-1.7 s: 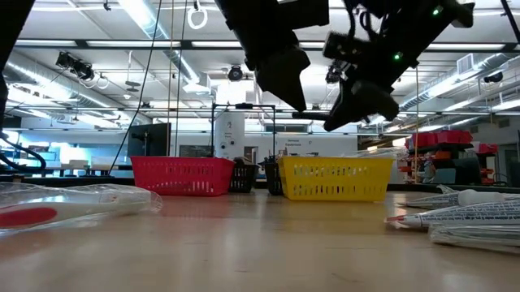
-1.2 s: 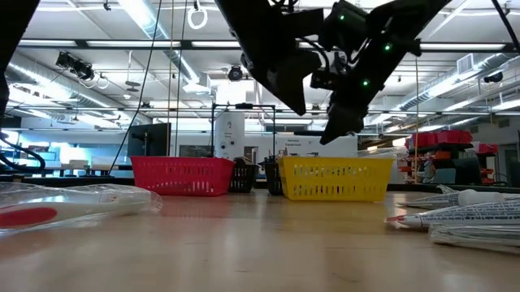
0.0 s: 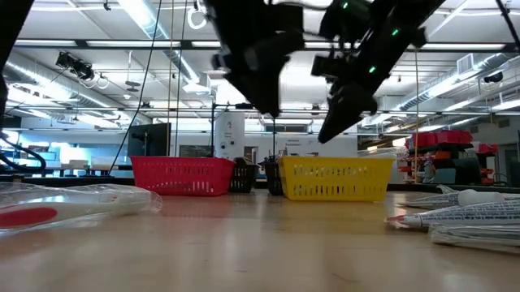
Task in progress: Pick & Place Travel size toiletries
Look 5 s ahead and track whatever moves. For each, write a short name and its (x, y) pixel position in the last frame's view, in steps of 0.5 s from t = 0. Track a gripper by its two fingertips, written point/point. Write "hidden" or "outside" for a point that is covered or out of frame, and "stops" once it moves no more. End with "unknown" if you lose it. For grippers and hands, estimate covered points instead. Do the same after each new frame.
red toothbrush in clear wrapper: (61, 208) (61, 208) (59, 208) (82, 196) (202, 158) (237, 152) (240, 158) (232, 200) (232, 200) (239, 170) (246, 134)
robot's left gripper: (265, 112)/(275, 115) (167, 119)/(187, 111) (25, 202)/(48, 197) (84, 212)/(94, 214) (215, 130)/(216, 130) (251, 130)/(251, 130) (260, 128)/(260, 128) (295, 117)/(295, 117) (227, 49)/(228, 49) (206, 37)/(206, 37) (208, 36)/(209, 36)
robot's right gripper: (321, 141)/(320, 138) (350, 80)/(333, 84) (379, 82)/(358, 90) (372, 85)/(352, 91) (337, 71)/(321, 77) (294, 117)/(284, 120) (281, 149)/(272, 151) (273, 162)/(273, 162) (266, 146)/(258, 145) (265, 211)/(253, 202) (249, 172)/(248, 172)

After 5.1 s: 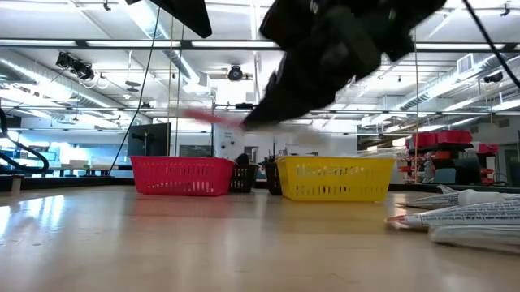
red toothbrush in clear wrapper: (248, 127) (350, 129) (359, 152) stops
robot's left gripper: (209, 36)/(209, 35) (210, 35)/(210, 35) (211, 35)/(212, 35) (210, 36)/(211, 36) (209, 38)/(210, 38) (214, 73)/(212, 74) (255, 75)/(254, 74) (259, 107)/(257, 106) (257, 115)/(257, 114) stops
robot's right gripper: (246, 127)/(245, 128) (342, 134)/(342, 134) (336, 161)/(332, 156) (370, 124)/(363, 122) (432, 111)/(423, 119) (439, 83)/(426, 98) (399, 66)/(392, 84) (446, 120)/(446, 125) (482, 147)/(485, 150) (485, 188)/(492, 186) (486, 216)/(491, 211)

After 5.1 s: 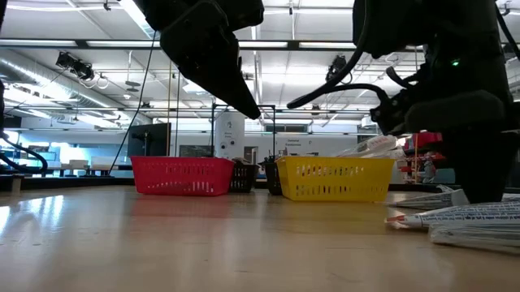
small toothpaste tube with white cap: (443, 200) (419, 200) (317, 161) (294, 150) (271, 138) (239, 129) (204, 121) hidden hidden hidden hidden
robot's left gripper: (257, 115)/(257, 114) (257, 115)/(257, 114) (254, 115)/(245, 112) (251, 123)/(239, 127) (249, 124)/(246, 125) (239, 133)/(238, 134) (201, 100)/(201, 101) (175, 154)/(175, 156) (181, 148)/(181, 154) (208, 129)/(210, 131) (230, 111)/(231, 113)
robot's right gripper: (481, 215)/(486, 210) (464, 214)/(464, 212) (360, 180)/(360, 183) (308, 162)/(310, 167) (301, 159)/(304, 165) (329, 178)/(331, 184) (343, 186)/(346, 191) (331, 183)/(328, 185) (324, 174)/(317, 178) (324, 178)/(323, 182) (278, 167)/(278, 168)

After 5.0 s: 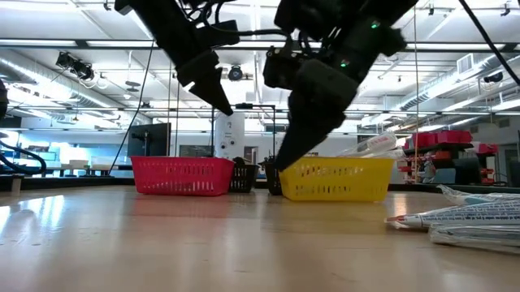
red toothbrush in clear wrapper: (358, 151) (368, 155) stops
robot's left gripper: (230, 111)/(231, 113) (242, 103)/(243, 105) (241, 105)/(243, 106) (230, 114)/(233, 114) (232, 113)/(235, 113) (215, 110)/(218, 111) (173, 69)/(175, 67) (187, 93)/(189, 93) (199, 135)/(201, 134) (224, 113)/(227, 110) (228, 105)/(230, 101)
robot's right gripper: (278, 167)/(278, 168) (242, 136)/(243, 143) (228, 117)/(229, 125) (298, 144)/(296, 154) (408, 131)/(400, 136) (411, 137)/(406, 138) (359, 120)/(361, 117) (338, 104)/(343, 99) (338, 123)/(344, 119) (326, 141)/(331, 143) (507, 147)/(509, 151)

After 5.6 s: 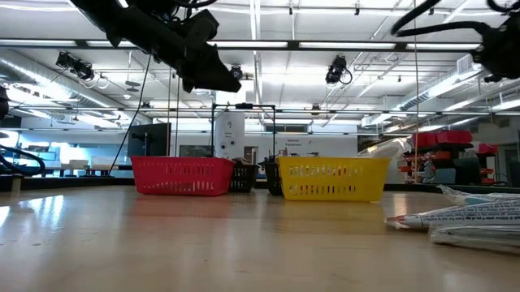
small flat clear-wrapped packet: hidden hidden hidden (454, 79) (317, 61) (270, 55) (254, 52) (248, 64) (224, 111) (208, 149) hidden
robot's left gripper: (238, 90)/(240, 88) (243, 80)/(245, 77) (242, 81)/(244, 79) (247, 75)/(248, 71) (266, 62)/(264, 55) (267, 76)/(265, 64) (271, 64)/(270, 55) (266, 80)/(266, 79) (228, 134)/(229, 134) (208, 147)/(209, 148) (212, 146)/(215, 147)
robot's right gripper: outside outside outside (413, 68)/(415, 71) (295, 55)/(298, 58) (264, 51)/(266, 54) (243, 48)/(245, 51) (245, 57)/(249, 63) (280, 104)/(287, 110) (279, 95)/(285, 104) (281, 90)/(286, 100)

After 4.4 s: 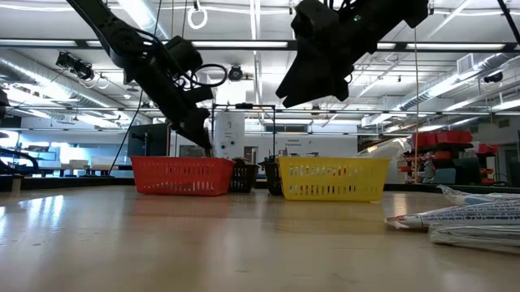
blue toothbrush in clear wrapper: (504, 201) (504, 201) (504, 201) (504, 201) (504, 201) (504, 201) (504, 201) (505, 201) (506, 202) (507, 202) (385, 101)
robot's left gripper: (208, 148)/(209, 148) (213, 146)/(216, 146) (213, 145)/(217, 145) (212, 145)/(217, 145) (212, 145)/(217, 145) (218, 139)/(223, 139) (222, 133)/(227, 133) stops
robot's right gripper: (278, 96)/(285, 105) (280, 91)/(286, 101) (307, 81)/(306, 98) (380, 58)/(371, 83) (449, 92)/(431, 111) (495, 162)/(483, 170) outside outside outside outside (396, 109)/(397, 110)

